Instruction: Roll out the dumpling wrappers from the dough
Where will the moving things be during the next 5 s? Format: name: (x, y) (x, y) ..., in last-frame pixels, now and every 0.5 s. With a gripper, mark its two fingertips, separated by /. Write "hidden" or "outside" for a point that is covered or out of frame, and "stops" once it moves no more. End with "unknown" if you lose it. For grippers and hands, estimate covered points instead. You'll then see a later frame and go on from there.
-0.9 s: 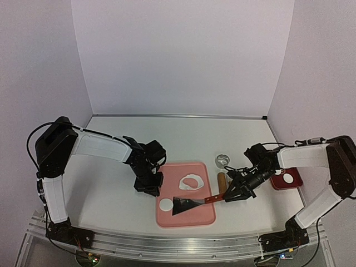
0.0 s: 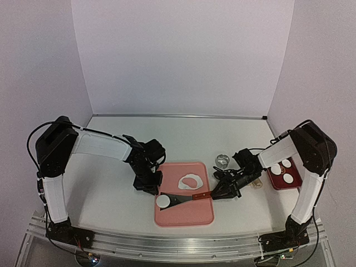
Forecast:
metal scraper with wooden handle: (186, 198) (185, 194) (185, 187) (194, 165) (215, 146) (233, 140) (249, 137) (260, 128) (266, 119) (278, 123) (290, 139)
round white dough wrapper: (163, 201) (164, 198) (164, 191) (173, 166) (200, 143) (220, 136) (237, 132) (249, 122) (255, 110) (270, 113) (284, 131)
left gripper: (155, 195)/(158, 194) (148, 184)/(155, 182) (140, 170)/(151, 167) (136, 166)/(148, 162) (141, 163)/(152, 158) (146, 160)/(157, 155) (152, 157)/(162, 152) (182, 157)/(193, 151) (218, 162)/(229, 155) (223, 166)/(233, 159) (209, 161)/(219, 155)
right gripper: (210, 194)/(213, 199) (210, 190)/(212, 194) (210, 182)/(212, 187) (216, 164)/(218, 169) (236, 150)/(236, 155) (249, 147)/(249, 151) (259, 145)/(259, 149) (267, 137)/(266, 141) (274, 128)/(272, 131) (286, 133)/(282, 135) (295, 147)/(291, 149)

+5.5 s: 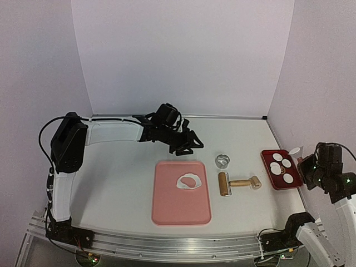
metal scraper with wooden handle: (299, 157) (297, 168) (294, 169) (291, 168) (289, 150) (261, 141) (226, 137) (217, 137) (219, 140) stops
round white dough wrapper: (294, 151) (292, 166) (289, 171) (284, 172) (281, 173) stops
left gripper: (193, 153)/(204, 147) (184, 151)/(195, 145) (175, 146)/(187, 140) (163, 142)/(175, 135) (145, 139)/(158, 131) (131, 138)/(145, 129) (119, 137)/(133, 128) (113, 139)/(127, 129) (104, 141)/(119, 131) (90, 138)/(103, 130) (79, 137)/(92, 130)
right gripper: (302, 162)/(298, 165) (300, 167)/(296, 170) (296, 164)/(296, 169) (294, 161)/(297, 164) (292, 145)/(295, 148) (267, 138)/(269, 141) (236, 135)/(237, 140) (229, 136)/(232, 143) (240, 133)/(246, 143) (259, 121)/(262, 131) (273, 115)/(274, 126)

